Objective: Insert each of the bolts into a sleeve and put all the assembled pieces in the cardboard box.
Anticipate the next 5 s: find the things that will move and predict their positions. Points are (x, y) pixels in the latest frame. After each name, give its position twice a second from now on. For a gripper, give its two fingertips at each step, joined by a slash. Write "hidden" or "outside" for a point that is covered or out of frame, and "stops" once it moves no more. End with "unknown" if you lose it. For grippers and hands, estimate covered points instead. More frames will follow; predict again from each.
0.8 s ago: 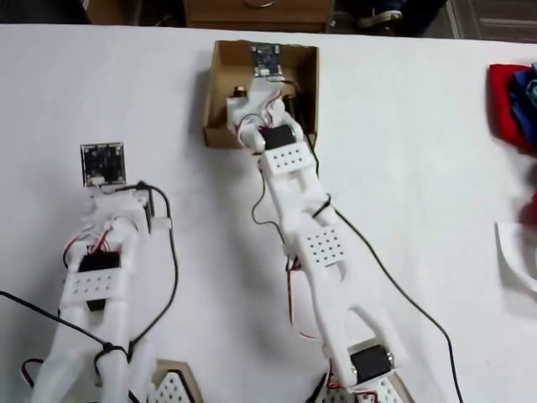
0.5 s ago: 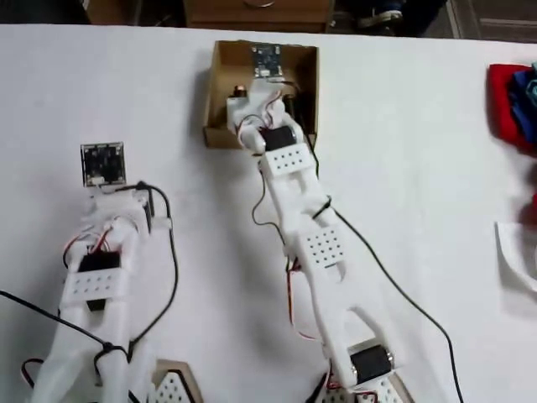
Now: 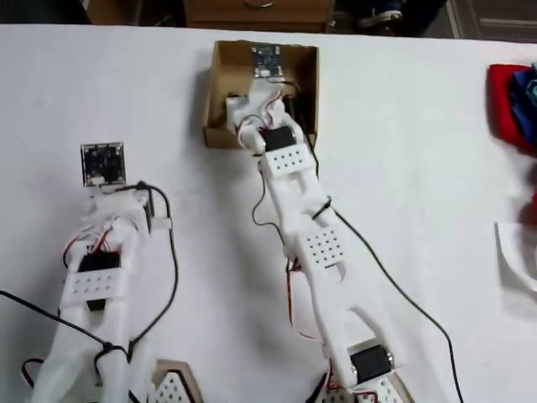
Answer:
copper bolt in black sleeve: (236, 111) (223, 113) stops
left gripper: (116, 233)/(138, 233) (116, 233)/(138, 233) (110, 213)/(133, 216) (120, 242)/(139, 245) (136, 278)/(150, 279) (157, 290)/(167, 291) stops
right gripper: (237, 108)/(261, 106) (263, 86)/(285, 86) (294, 32)/(320, 33) (329, 127)/(348, 128) (358, 244)/(369, 245) (356, 292)/(365, 293) stops

